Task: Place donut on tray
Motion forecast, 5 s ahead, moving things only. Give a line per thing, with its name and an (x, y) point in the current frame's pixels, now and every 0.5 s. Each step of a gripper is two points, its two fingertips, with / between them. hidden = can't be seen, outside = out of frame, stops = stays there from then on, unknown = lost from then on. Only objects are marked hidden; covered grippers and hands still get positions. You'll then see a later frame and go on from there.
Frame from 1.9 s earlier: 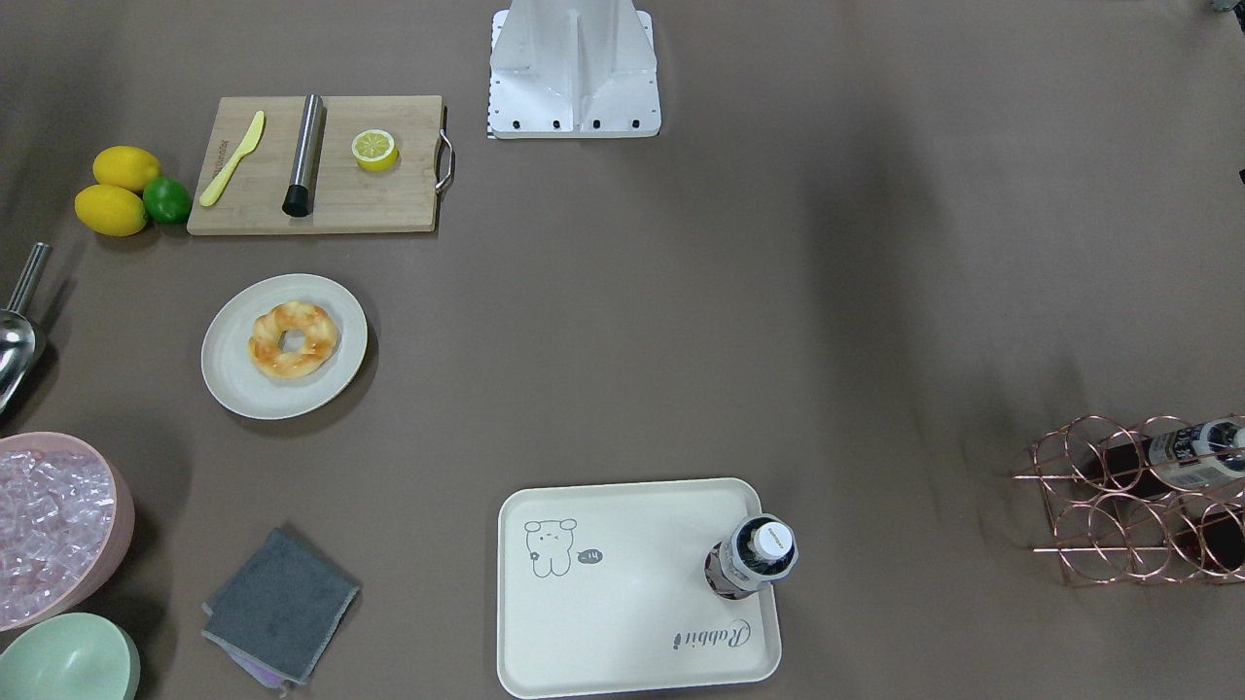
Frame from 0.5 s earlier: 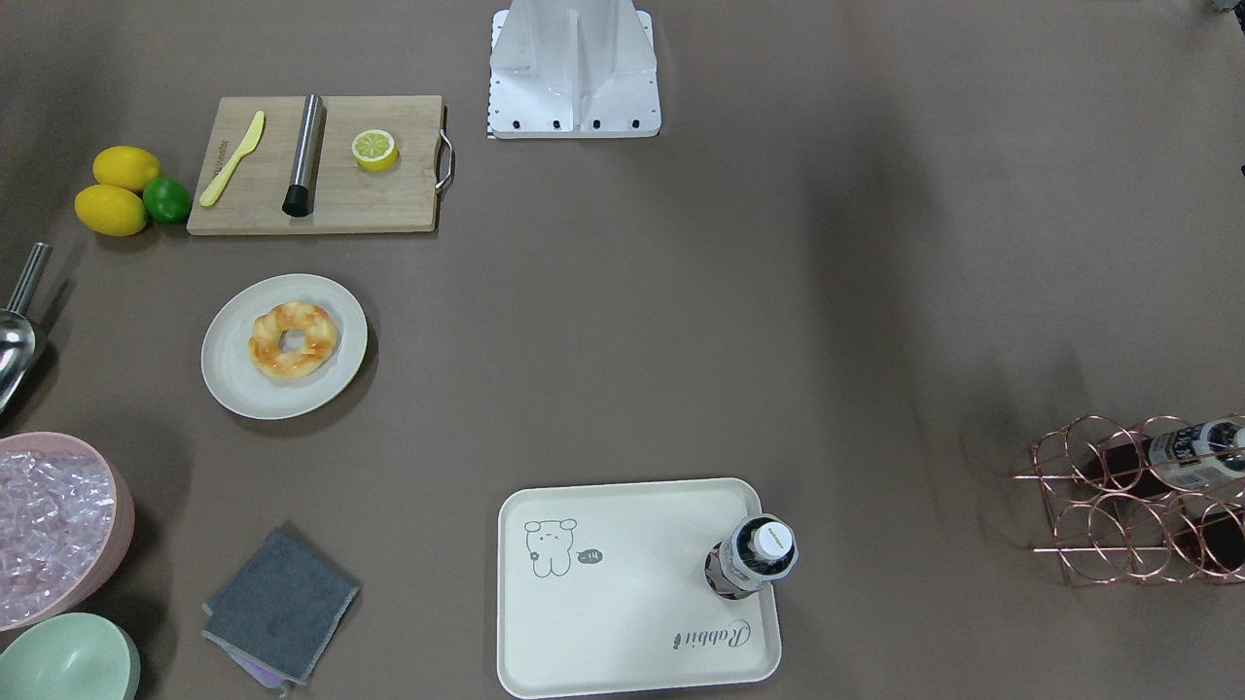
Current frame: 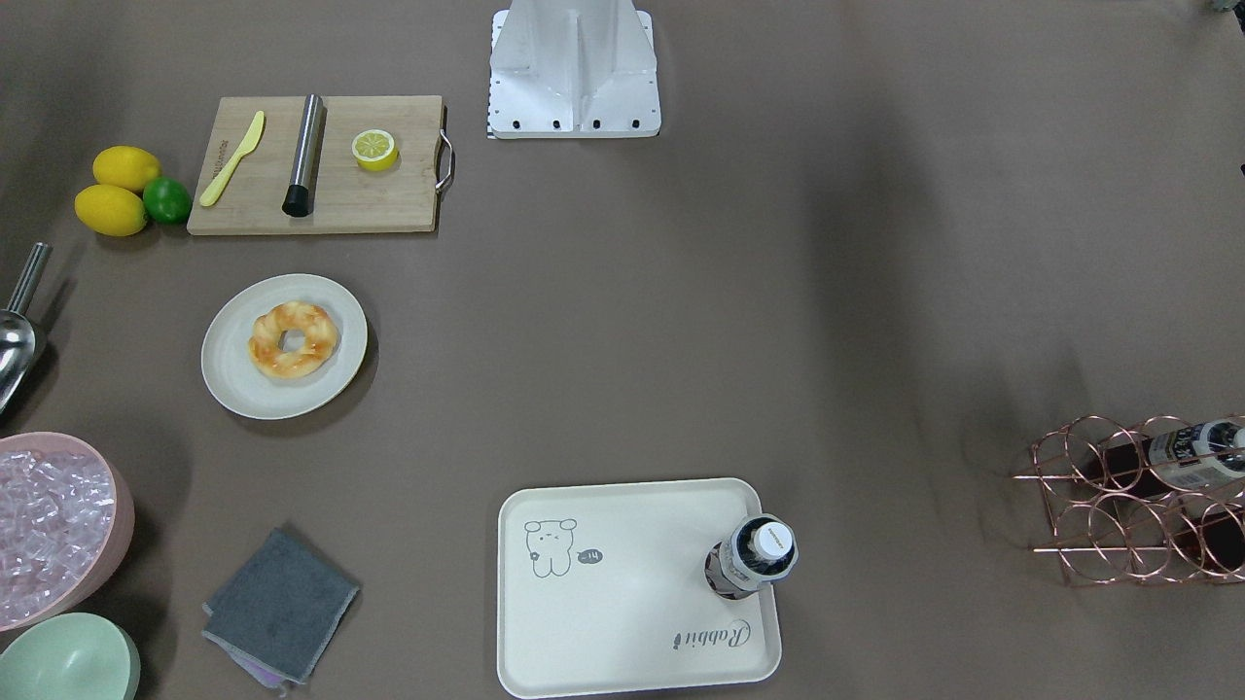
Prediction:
black gripper: outside outside outside outside outside outside outside outside (204, 318)/(205, 340) (219, 332)/(217, 349) (234, 345)/(229, 358)

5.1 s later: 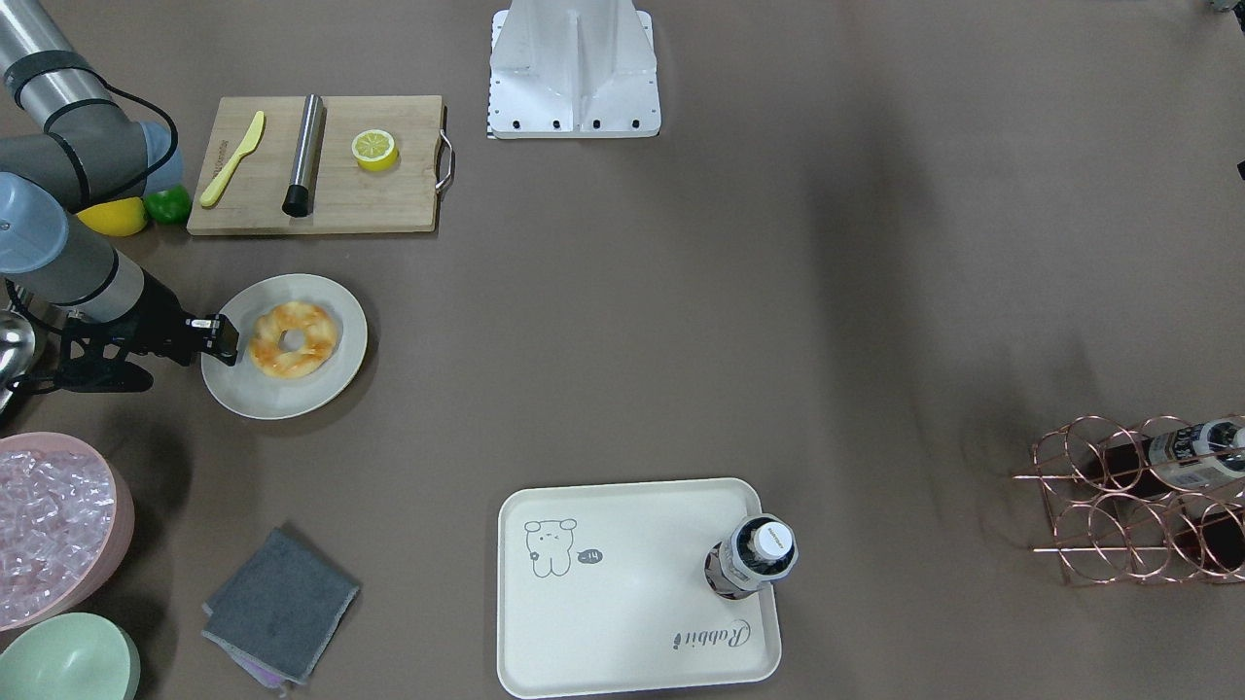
white plate with donut: (284, 346) (307, 368) (331, 386) (430, 453) (526, 520) (568, 555) (590, 569) (600, 571) (610, 573) stops
black gripper: (237, 348)/(231, 360) (242, 361)/(236, 368) (256, 375)/(250, 380) (356, 429)/(350, 434) (460, 481)/(454, 487) (515, 505)/(509, 511) (528, 502)/(519, 507) (518, 485)/(503, 488) (508, 467)/(487, 469) (328, 396)/(308, 398) outside

